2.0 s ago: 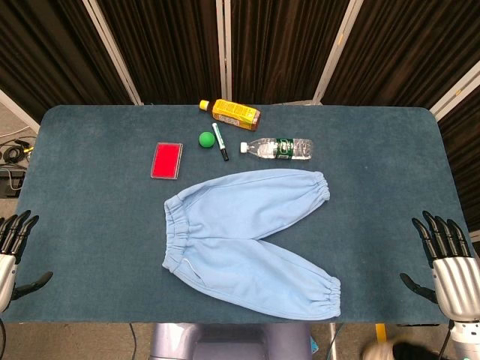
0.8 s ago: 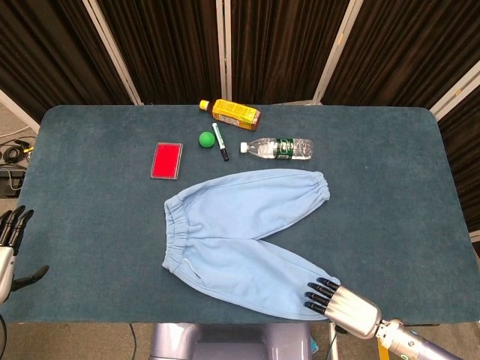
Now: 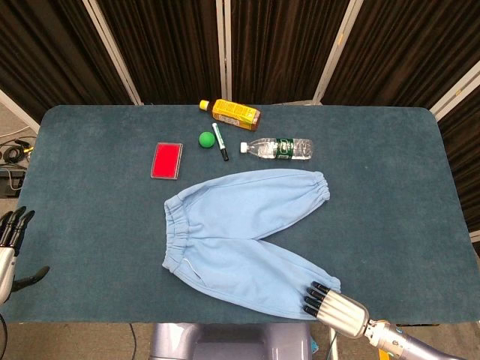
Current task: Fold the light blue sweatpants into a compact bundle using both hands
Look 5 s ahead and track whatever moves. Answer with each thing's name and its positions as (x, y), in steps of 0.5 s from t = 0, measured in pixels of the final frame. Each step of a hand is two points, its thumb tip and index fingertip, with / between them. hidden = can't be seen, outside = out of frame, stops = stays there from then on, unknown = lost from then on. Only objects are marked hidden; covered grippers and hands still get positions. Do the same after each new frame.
light blue sweatpants: (244, 241) (244, 241) (243, 239) (243, 238) (243, 236) (245, 232) (243, 220) (241, 208) (238, 203) stops
left robot hand: (49, 267)/(35, 211) (52, 267)/(39, 211) (91, 267)/(97, 222) (135, 269)/(157, 241) (167, 273)/(188, 254) (179, 261)/(187, 254) (171, 237)/(179, 227) (167, 216)/(174, 203) (162, 206)/(167, 192) (157, 196)/(164, 169) (142, 183)/(149, 151)
right robot hand: (319, 319)/(304, 308) (317, 310)/(305, 301) (314, 300)/(307, 293) (316, 295)/(309, 289) (319, 292)/(312, 287) (322, 286)/(314, 282) (312, 241)/(305, 236) (302, 206)/(296, 202) (299, 187)/(293, 182) (301, 177)/(296, 172) (302, 171)/(298, 165)

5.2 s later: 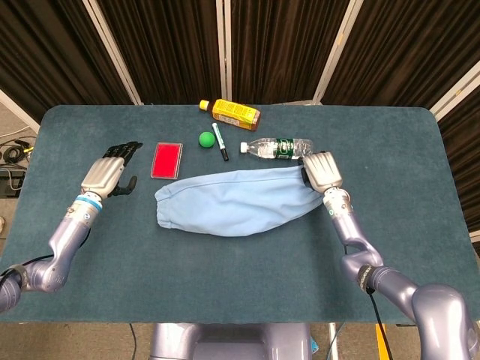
light blue sweatpants: (239, 201) (240, 200) (240, 200) (240, 200) (240, 200) (240, 200) (242, 200) (244, 199) (245, 198) (232, 199) (185, 213)
left robot hand: (135, 177)/(142, 144) (138, 181)/(146, 148) (141, 195)/(156, 165) (144, 213)/(167, 184) (145, 230)/(175, 197) (150, 227)/(176, 202) (162, 228)/(187, 204) (170, 224)/(194, 203) (174, 219)/(194, 202) (159, 220)/(176, 204) (106, 239)/(125, 222)
right robot hand: (303, 169)/(299, 162) (302, 179)/(296, 152) (330, 194)/(326, 152) (363, 214)/(363, 162) (379, 248)/(386, 195) (378, 261)/(382, 207) (379, 260)/(384, 207) (380, 258)/(387, 205) (381, 258)/(389, 204) (380, 259)/(387, 205) (377, 261)/(385, 207)

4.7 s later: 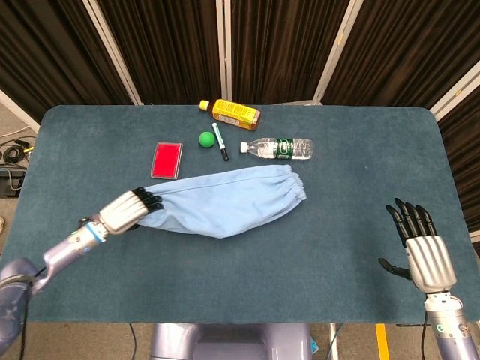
light blue sweatpants: (220, 200) (161, 221) (145, 225) (170, 218) (182, 218) (186, 216) (187, 215) stops
left robot hand: (145, 223)/(163, 207) (79, 250)/(100, 232) (70, 250)/(92, 229) (131, 214)/(153, 196) (175, 211)/(199, 191) (198, 206)/(221, 174) (175, 196)/(200, 177) (183, 205)/(206, 194) (201, 208)/(222, 198) (197, 210)/(214, 197) (152, 218)/(157, 186)
right robot hand: (379, 259)/(386, 205) (377, 262)/(385, 208) (378, 262)/(386, 208) (383, 259)/(393, 205) (384, 258)/(395, 204) (385, 258)/(395, 204) (384, 259)/(393, 205) (385, 258)/(395, 204) (387, 257)/(398, 202) stops

